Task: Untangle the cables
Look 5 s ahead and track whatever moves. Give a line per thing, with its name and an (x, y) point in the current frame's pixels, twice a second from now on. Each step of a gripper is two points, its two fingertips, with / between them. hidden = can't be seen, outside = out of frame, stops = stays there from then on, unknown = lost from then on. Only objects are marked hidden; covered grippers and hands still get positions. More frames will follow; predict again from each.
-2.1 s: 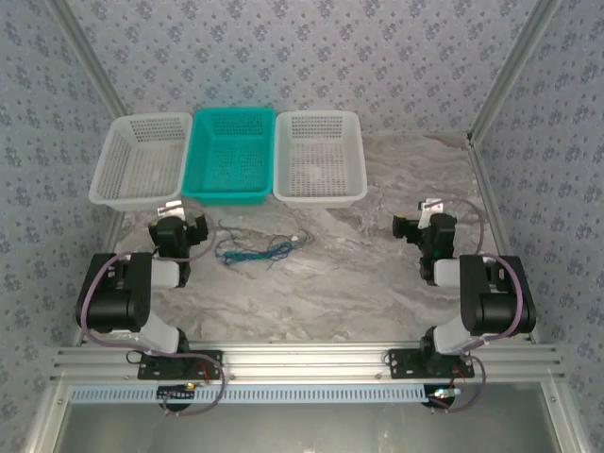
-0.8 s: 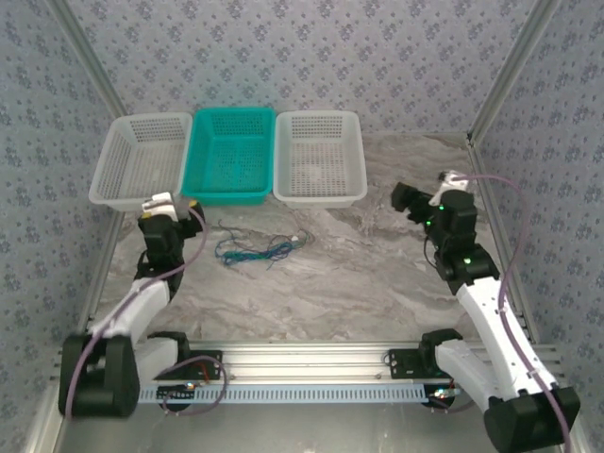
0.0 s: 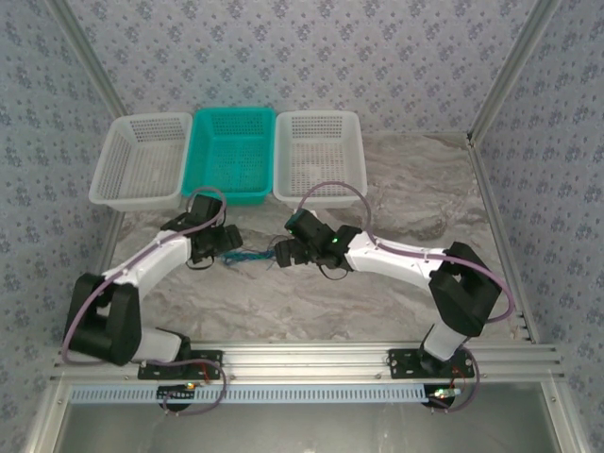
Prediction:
tangled bundle of green and purple cables: (259, 251) (260, 250) (272, 247) (287, 253) (320, 273) (314, 270) (308, 264) (304, 259) (304, 260) (305, 266) (301, 269)
short blue cable: (243, 247) (244, 246) (258, 239) (268, 241) (301, 252) (296, 250) (290, 245) (286, 240) (287, 238) stops
long blue cable: (255, 253) (256, 251) (270, 247) (284, 251) (318, 271) (312, 268) (306, 263) (302, 257) (302, 257) (303, 263) (300, 266)
thin blue cable: (266, 254) (267, 252) (281, 254) (296, 264) (333, 287) (326, 285) (320, 279) (315, 273) (312, 271) (310, 277) (304, 279)
robot's left gripper: (207, 252)/(234, 241) (222, 249)/(222, 249) (258, 233)/(258, 233) (247, 224)/(247, 224) (203, 208)/(203, 207) (257, 226)/(271, 221) (282, 222)/(282, 222) (272, 214)/(273, 214) (283, 209)/(283, 209) (287, 209)/(287, 209) (272, 206)/(288, 205)
robot's right gripper: (284, 252)/(316, 246) (282, 251)/(314, 243) (265, 266)/(282, 239) (268, 242)/(269, 240) (316, 268)/(318, 267) (296, 260)/(298, 257) (291, 254)/(293, 252) (283, 247)/(285, 245) (296, 259)/(309, 247) (281, 236)/(290, 225) (274, 231)/(274, 231)

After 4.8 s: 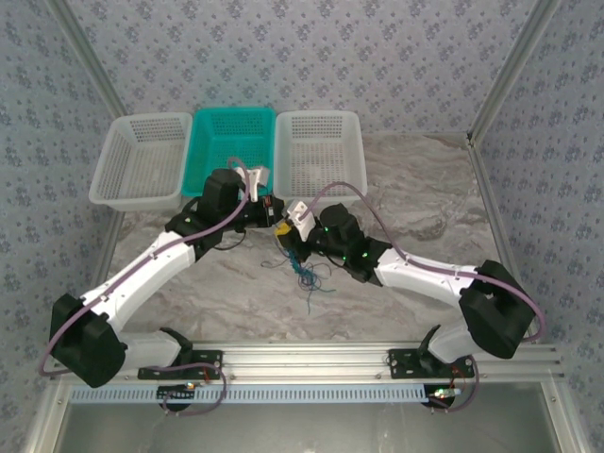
tangled bundle of green and purple cables: (302, 271) (299, 267) (298, 263) (302, 260) (305, 258) (307, 256) (290, 243) (285, 239) (296, 247) (306, 255) (298, 248)
short blue cable: (288, 241) (290, 223) (293, 209) (297, 206) (301, 202) (307, 199) (321, 198) (322, 200) (312, 203) (302, 206) (303, 202)
long blue cable: (301, 268) (298, 264) (297, 260) (301, 257) (304, 255) (306, 253) (291, 241) (287, 237) (296, 245) (306, 252) (297, 245)
thin blue cable: (306, 279) (302, 277) (300, 275) (304, 273) (308, 271) (309, 269) (287, 251) (280, 245) (293, 255) (305, 265) (302, 257)
robot's left gripper: (286, 208)/(287, 208) (246, 203)/(260, 203) (280, 219)/(286, 214) (286, 218)/(289, 216) (296, 217)/(297, 217) (294, 227)/(294, 227) (270, 227)/(271, 227) (258, 239)/(268, 235) (282, 221)/(293, 232) (298, 228)/(298, 228) (259, 210)/(259, 211)
robot's right gripper: (276, 232)/(276, 231) (285, 216)/(286, 216) (286, 214)/(286, 214) (289, 211)/(289, 211) (295, 205)/(295, 205) (306, 197)/(307, 197) (320, 195)/(321, 195) (320, 198)/(320, 198) (305, 206)/(305, 205) (301, 210)/(301, 210) (343, 202)/(343, 202)

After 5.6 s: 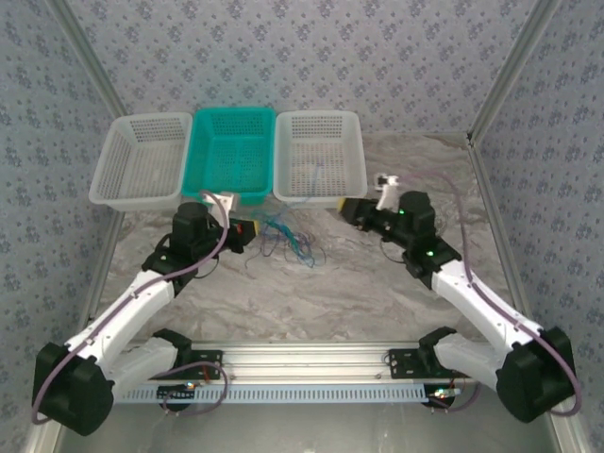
tangled bundle of green and purple cables: (290, 241) (294, 243) (298, 242) (296, 240) (277, 226) (236, 237) (280, 249) (290, 248) (300, 248) (308, 248) (307, 243)
short blue cable: (304, 198) (311, 203) (304, 198) (299, 197) (308, 205) (377, 208) (338, 121) (328, 135) (318, 148) (312, 157) (312, 157)
long blue cable: (287, 237) (292, 239) (297, 238) (295, 236) (276, 223) (236, 234) (283, 246) (293, 245) (302, 244) (310, 244) (308, 239)
thin blue cable: (298, 248) (303, 251) (308, 247) (304, 246) (280, 227) (244, 234) (294, 250) (305, 251) (316, 252) (324, 255) (321, 251)
robot's left gripper: (255, 223)/(256, 223) (266, 224)/(267, 224) (260, 221)/(273, 224) (271, 220)/(275, 220) (250, 216)/(250, 216) (207, 231)/(208, 231) (253, 234)/(254, 234) (262, 230)/(263, 231) (277, 224)/(277, 224) (289, 227)/(289, 227) (266, 210)/(278, 212)
robot's right gripper: (341, 200)/(348, 201) (297, 201)/(311, 209) (290, 204)/(291, 204) (285, 203)/(285, 204) (298, 211)/(298, 211) (366, 211)/(366, 212) (332, 133)/(332, 133) (316, 160)/(333, 159) (313, 214)/(330, 203) (286, 239)/(292, 229) (289, 227)/(289, 227)

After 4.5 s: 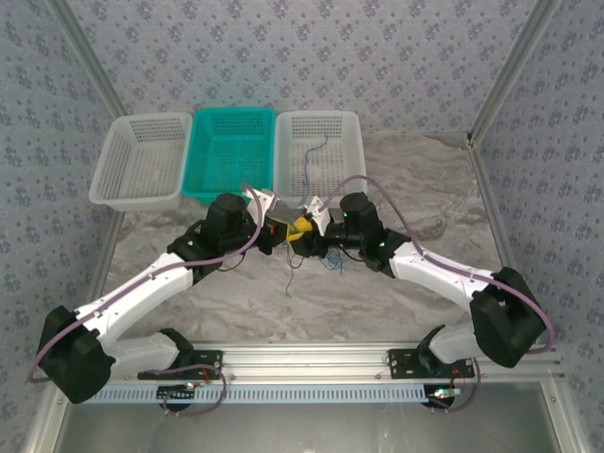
tangled bundle of green and purple cables: (308, 248) (307, 243) (309, 237) (311, 236) (324, 238) (338, 239) (345, 240) (343, 240) (342, 240) (338, 239) (334, 238)
long blue cable: (310, 244) (308, 239) (308, 233) (308, 232) (321, 233) (334, 234) (341, 234) (338, 234) (336, 234) (330, 231) (317, 224)
thin blue cable: (324, 255) (321, 251) (323, 244) (325, 243) (336, 245) (347, 248) (352, 249) (349, 250) (347, 251) (342, 248) (336, 240)
robot's left gripper: (289, 227)/(289, 227) (267, 210)/(279, 213) (261, 212)/(268, 205) (284, 215)/(289, 210) (294, 209)/(294, 209) (238, 199)/(238, 198) (245, 202)/(250, 198) (306, 229)/(320, 218) (325, 215)/(325, 214) (320, 206)/(321, 205) (298, 201)/(298, 201)
robot's right gripper: (286, 239)/(292, 228) (288, 228)/(288, 227) (302, 216)/(302, 216) (303, 216)/(303, 216) (305, 215)/(305, 215) (328, 221)/(328, 221) (344, 226)/(344, 226) (343, 221)/(343, 221) (339, 223)/(339, 223) (346, 221)/(346, 221) (362, 226)/(362, 227)

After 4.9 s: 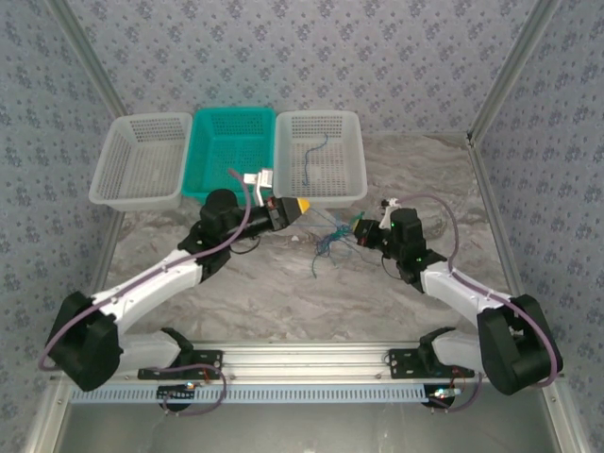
tangled bundle of green and purple cables: (333, 238) (340, 237) (377, 251) (392, 252) (378, 242) (374, 245) (372, 245) (359, 245) (340, 253) (334, 260) (356, 249)
long blue cable: (323, 225) (293, 223) (283, 235) (208, 223) (210, 184) (286, 145) (314, 169) (321, 176) stops
thin blue cable: (336, 241) (334, 236) (367, 247) (389, 248) (378, 235) (374, 239) (371, 240) (354, 245) (330, 256) (311, 268) (297, 258)
robot's left gripper: (307, 203)/(307, 203) (258, 203)/(259, 202) (226, 200)/(226, 200) (175, 190)/(175, 189) (215, 132)/(216, 132) (293, 68)/(293, 68) (301, 127)/(312, 122) (290, 136)/(312, 139) (295, 211)/(313, 226) (287, 233)/(299, 264) (299, 261)/(301, 270)
robot's right gripper: (358, 225)/(358, 225) (373, 231)/(373, 231) (413, 250)/(413, 251) (447, 270)/(447, 270) (427, 237)/(427, 238) (420, 237)/(420, 237) (416, 238)/(416, 238) (395, 215)/(395, 215) (363, 213)/(363, 213) (336, 223)/(336, 223) (331, 224)/(331, 224)

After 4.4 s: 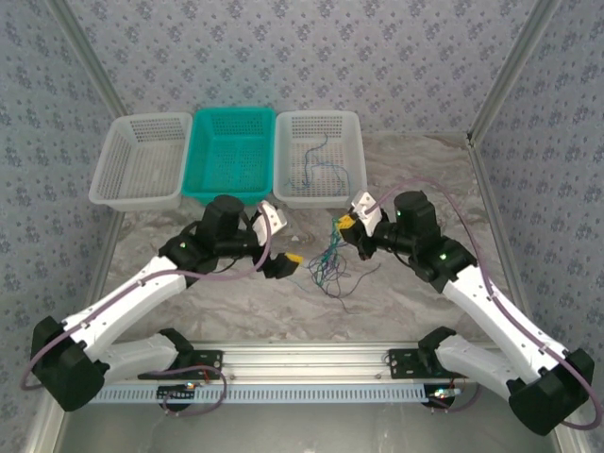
tangled bundle of green and purple cables: (329, 262) (352, 251) (374, 240) (396, 228) (373, 232) (349, 237) (326, 241) (313, 262) (313, 265) (327, 248) (350, 234)
thin blue cable: (313, 270) (300, 260) (286, 250) (273, 241) (284, 215) (296, 190) (308, 165) stops
robot's left gripper: (287, 229)/(301, 258) (299, 254)/(302, 275) (295, 255)/(296, 255) (268, 223)/(268, 223) (294, 154)/(294, 154) (292, 139)/(309, 144) (296, 185)/(309, 207) (283, 231)/(297, 252) (291, 256)/(299, 268) (293, 253)/(293, 253) (248, 225)/(248, 225)
robot's right gripper: (338, 225)/(338, 225) (331, 225)/(331, 224) (345, 210)/(346, 210) (441, 211)/(441, 211) (420, 216)/(420, 216) (401, 214)/(401, 214) (354, 207)/(354, 207) (318, 231)/(318, 231) (322, 225)/(322, 225) (336, 217)/(336, 216) (408, 206)/(408, 207)

